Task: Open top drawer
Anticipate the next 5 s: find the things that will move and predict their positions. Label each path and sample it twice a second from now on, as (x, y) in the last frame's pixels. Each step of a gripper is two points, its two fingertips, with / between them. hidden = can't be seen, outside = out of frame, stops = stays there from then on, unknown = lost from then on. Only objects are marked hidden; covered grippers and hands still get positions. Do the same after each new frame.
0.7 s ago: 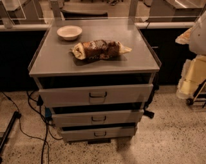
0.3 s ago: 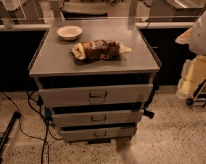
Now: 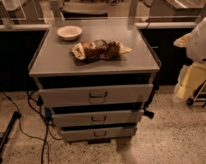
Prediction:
robot gripper: (174, 44)/(177, 101) (163, 53)/(165, 105) (153, 60)/(153, 109) (145, 67)/(145, 112) (142, 70)/(142, 114) (140, 73)/(142, 116) (136, 75)/(139, 117) (131, 77)/(136, 117) (128, 77)/(133, 116) (125, 78)/(129, 114) (122, 78)/(126, 113)

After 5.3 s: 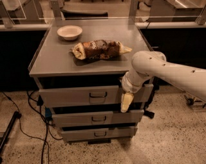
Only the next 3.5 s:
gray drawer with black handle: (96, 95) (96, 95) (96, 95) (96, 95) (96, 96) (96, 99) (96, 103) (96, 107)
robot gripper: (119, 79)/(123, 111) (119, 80)/(123, 112) (119, 81)/(124, 113) (119, 83)/(125, 115) (119, 84)/(127, 116) (119, 88)/(131, 120) (120, 94)/(136, 124) (121, 98)/(140, 127)

